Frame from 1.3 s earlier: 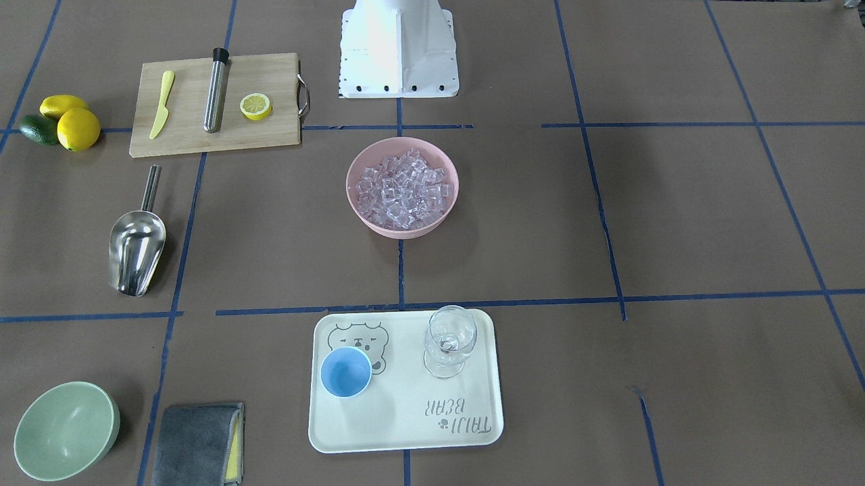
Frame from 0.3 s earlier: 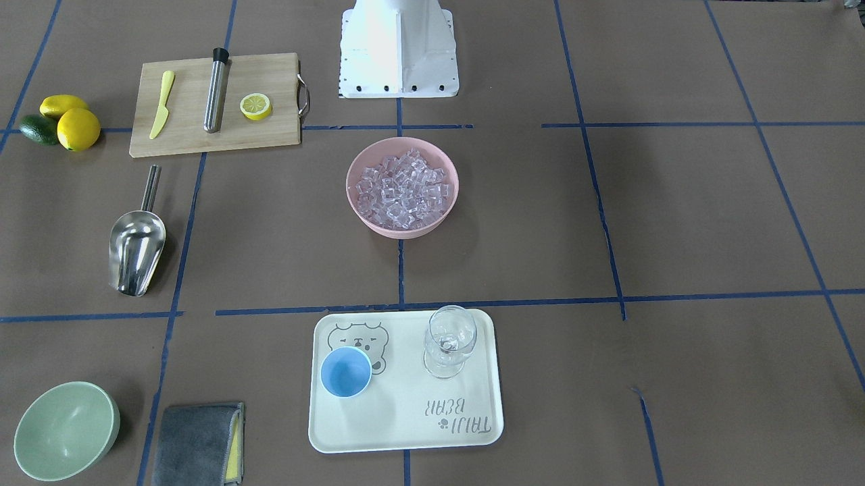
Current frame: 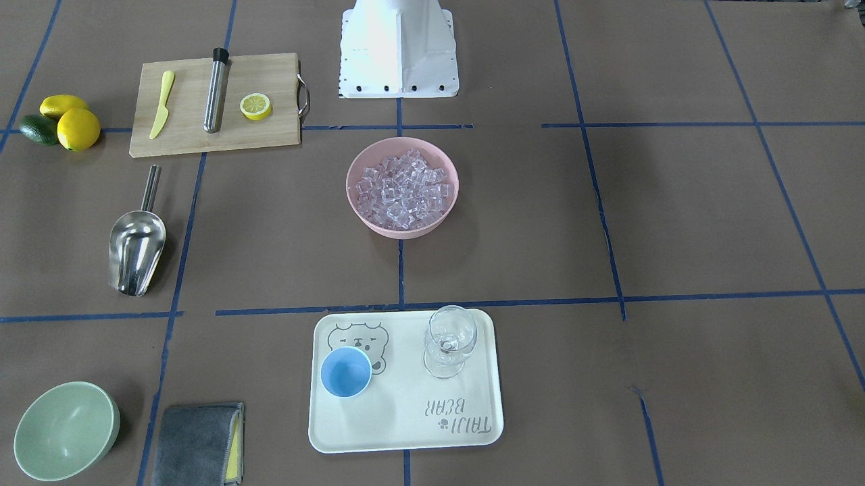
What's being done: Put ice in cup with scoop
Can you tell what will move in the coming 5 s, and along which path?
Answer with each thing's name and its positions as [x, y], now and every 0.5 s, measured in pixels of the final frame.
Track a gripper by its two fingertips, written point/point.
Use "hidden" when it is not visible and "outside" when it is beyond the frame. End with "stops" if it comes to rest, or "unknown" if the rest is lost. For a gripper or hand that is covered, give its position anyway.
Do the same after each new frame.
robot's left gripper: outside/[863, 185] outside/[860, 187] outside/[848, 187] outside/[834, 187] [721, 225]/[679, 191] [697, 232]/[654, 200] [682, 229]/[642, 197] [568, 216]/[534, 179] [517, 210]/[483, 173] [500, 213]/[472, 175] [483, 214]/[472, 175]
robot's right gripper: outside outside outside outside [16, 215]/outside [52, 204]/outside [87, 189]/[32, 202] [125, 171]/[71, 177] [151, 161]/[98, 164] [152, 153]/[99, 156] [154, 147]/[103, 153]

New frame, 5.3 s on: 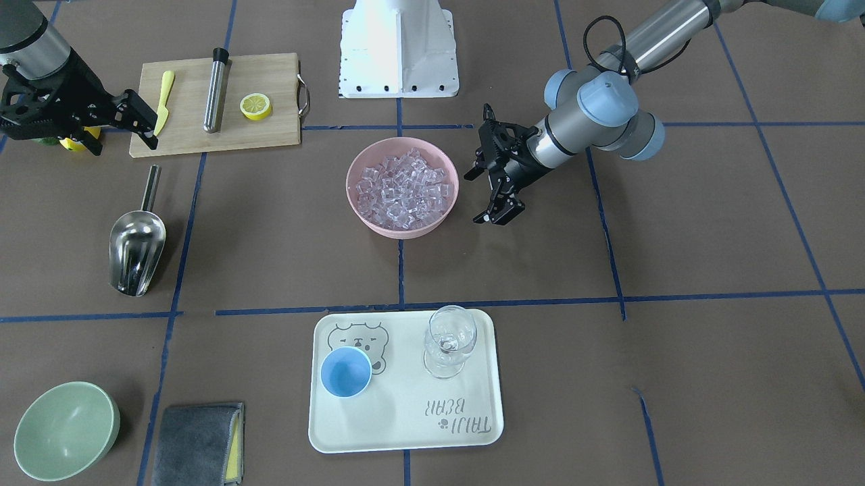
metal scoop: [138, 240] [138, 240] [138, 240] [138, 240] [138, 240] [138, 240] [145, 222] [173, 202] [243, 181] [314, 160] [329, 155]
robot's right gripper: [155, 146]/[103, 152] [157, 148]/[105, 153] [163, 167]/[112, 166] [175, 187]/[127, 184] [176, 197]/[131, 194] [164, 198]/[144, 197] [165, 180]/[154, 181] [174, 158]/[162, 161] [238, 139]/[227, 145] [286, 117]/[276, 124] [290, 119]/[282, 127]

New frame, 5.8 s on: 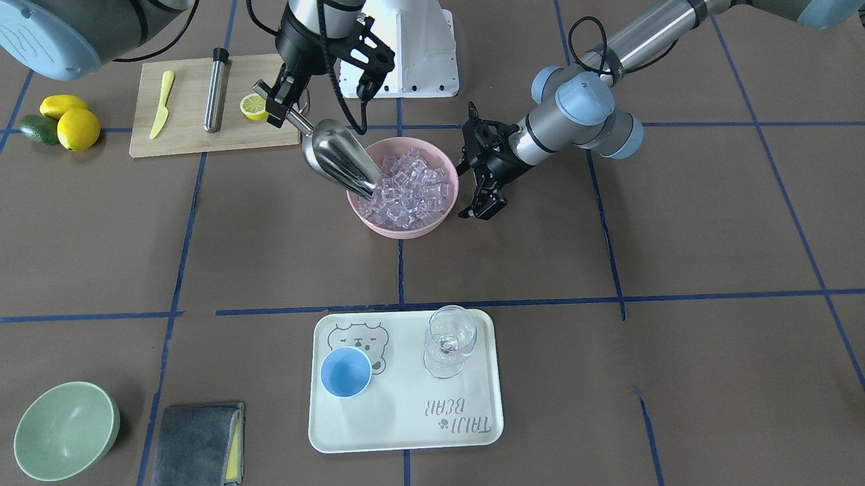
metal scoop: [337, 151] [337, 149] [338, 149] [341, 153] [345, 158] [349, 164] [353, 170] [355, 174] stops
robot's right gripper: [280, 115]/[275, 124] [289, 110]/[286, 119] [289, 112]/[287, 122] [295, 118]/[294, 127] [308, 131]/[308, 141] [313, 143]/[312, 152] [299, 153]/[298, 162] [298, 158]/[297, 167] [296, 167]/[296, 176] [292, 174]/[292, 183] [297, 175]/[297, 185]

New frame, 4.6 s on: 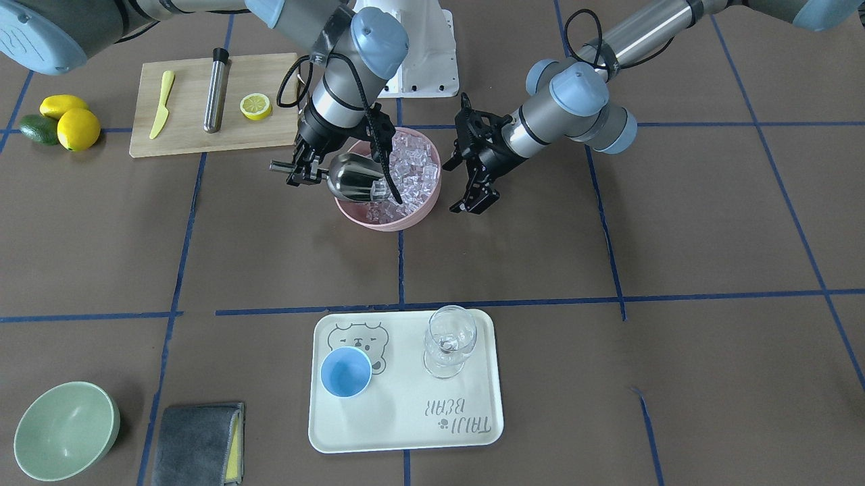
metal scoop: [355, 177] [358, 178] [361, 179] [363, 179] [365, 177] [366, 175] [366, 171] [365, 169] [360, 172] [341, 192] [316, 218]
portion of clear ice cubes: [388, 184] [391, 183] [394, 183] [397, 181] [398, 180] [400, 178] [401, 173] [399, 171] [394, 176] [376, 204] [348, 238]
robot's left gripper: [450, 213]/[442, 176] [451, 214]/[443, 176] [451, 214]/[443, 176] [452, 215]/[444, 177] [453, 215]/[445, 177] [453, 214]/[444, 176] [452, 213]/[444, 174] [452, 211]/[442, 172] [453, 211]/[444, 173] [458, 214]/[448, 175] [485, 215]/[473, 176]
robot's right gripper: [292, 174]/[292, 183] [298, 176]/[298, 185] [301, 179]/[300, 189] [311, 181]/[310, 190] [311, 179]/[311, 189] [312, 179]/[312, 189] [313, 174]/[313, 184] [308, 173]/[307, 183] [301, 172]/[299, 183] [285, 182]/[280, 193] [264, 190]/[256, 200]

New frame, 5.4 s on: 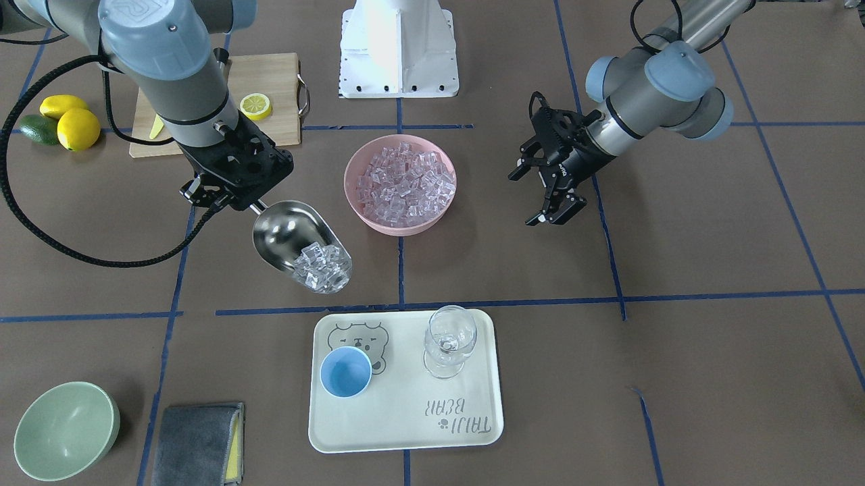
metal scoop: [295, 240] [299, 263] [304, 285] [308, 308] [309, 316] [309, 324] [296, 316] [282, 308] [228, 294] [133, 275] [89, 258]
portion of clear ice cubes: [322, 267] [324, 291] [326, 314] [328, 337] [331, 346] [334, 354] [342, 362] [350, 370] stops
robot's left gripper: [527, 224]/[510, 184] [558, 223]/[537, 183] [558, 222]/[538, 182] [557, 222]/[537, 182] [559, 222]/[539, 182] [560, 222]/[539, 182] [561, 223]/[540, 183] [560, 223]/[539, 183] [574, 231]/[551, 191] [623, 244]/[596, 205] [690, 240]/[657, 202]
robot's right gripper: [254, 197]/[244, 205] [270, 221]/[258, 229] [275, 241]/[263, 247] [278, 245]/[266, 252] [278, 243]/[265, 250] [268, 242]/[255, 249] [265, 238]/[252, 245] [261, 235]/[248, 243] [203, 228]/[189, 233] [144, 215]/[130, 216] [122, 201]/[110, 201]

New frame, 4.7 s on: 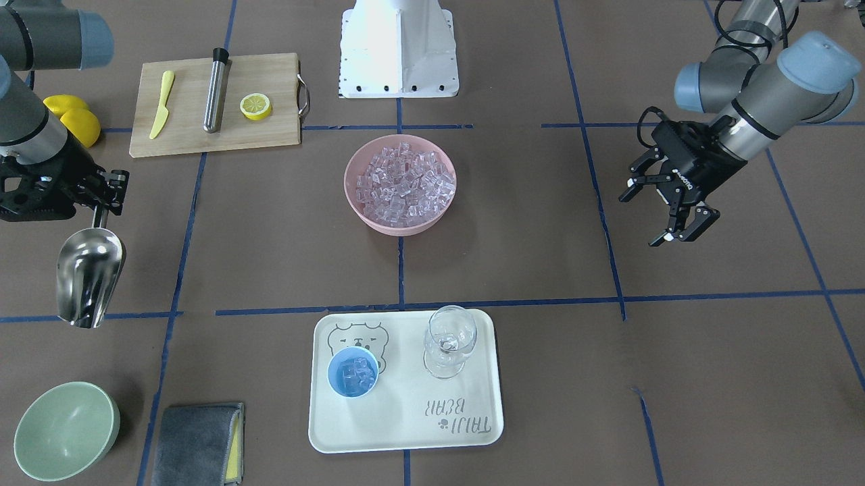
metal scoop: [91, 266] [99, 256] [120, 251] [141, 246] stops
robot's left gripper: [650, 242]/[621, 203] [708, 239]/[673, 202] [734, 242]/[694, 207] [802, 238]/[753, 207] outside outside outside outside outside stops
robot's right gripper: [122, 211]/[109, 212] [148, 197]/[137, 197] [170, 198]/[147, 198] [145, 197]/[95, 196] [36, 214]/outside outside outside outside outside outside outside

